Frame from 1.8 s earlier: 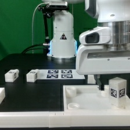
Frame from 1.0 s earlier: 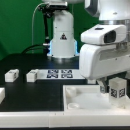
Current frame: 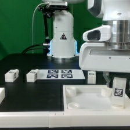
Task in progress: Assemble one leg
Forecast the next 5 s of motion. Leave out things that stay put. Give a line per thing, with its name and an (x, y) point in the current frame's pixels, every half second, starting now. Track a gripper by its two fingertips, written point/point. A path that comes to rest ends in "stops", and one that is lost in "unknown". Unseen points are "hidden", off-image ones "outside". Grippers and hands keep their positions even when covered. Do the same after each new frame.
gripper: (113, 88)/(126, 89) (115, 88)/(125, 91) (109, 87)/outside (106, 92)/outside (108, 94)/(128, 89) (112, 93)/(122, 90) (113, 92)/(123, 90) (112, 90)/(123, 91) (115, 90)/(124, 92) (108, 89)/outside (108, 92)/outside

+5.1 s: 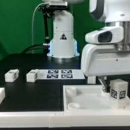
white table leg with markers: (119, 94) (119, 94) (119, 94) (118, 94) (117, 94) (117, 94) (118, 94) (118, 94) (117, 94) (116, 94) (115, 94)
gripper: (109, 92)/outside (109, 93)/outside (115, 92)/(124, 91) (112, 91)/(124, 91) (113, 90)/(122, 92) (112, 89)/(124, 94) (109, 89)/outside (108, 90)/outside (105, 93)/(124, 89) (108, 92)/(120, 90) (110, 92)/(119, 90)

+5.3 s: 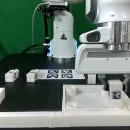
white table leg with markers: (115, 94) (116, 93) (117, 92) (117, 92) (117, 92) (117, 92) (117, 92) (117, 92) (115, 92) (111, 92) (105, 91)
white square tabletop: (94, 99) (94, 99) (94, 98) (94, 98) (94, 98) (94, 98) (94, 98) (94, 98) (93, 98) (90, 96) (86, 95)
gripper: (109, 91)/(120, 91) (113, 90)/(123, 91) (114, 89)/(123, 92) (107, 89)/outside (103, 86)/(128, 86) (102, 87)/(123, 85) (108, 86)/(129, 83) (102, 89)/(124, 87) (109, 88)/(122, 87) (110, 88)/(121, 87) (107, 86)/(118, 88)

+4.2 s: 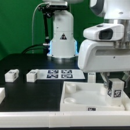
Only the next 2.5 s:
white table leg with markers: (115, 92) (109, 92) (103, 91) (101, 91) stops
white square tabletop: (93, 97) (89, 95) (85, 94) (82, 96) stops
gripper: (110, 88)/(120, 87) (110, 87)/(121, 88) (103, 85)/(113, 88) (95, 83)/(106, 88) (91, 82)/(110, 90) (91, 82)/(110, 91)

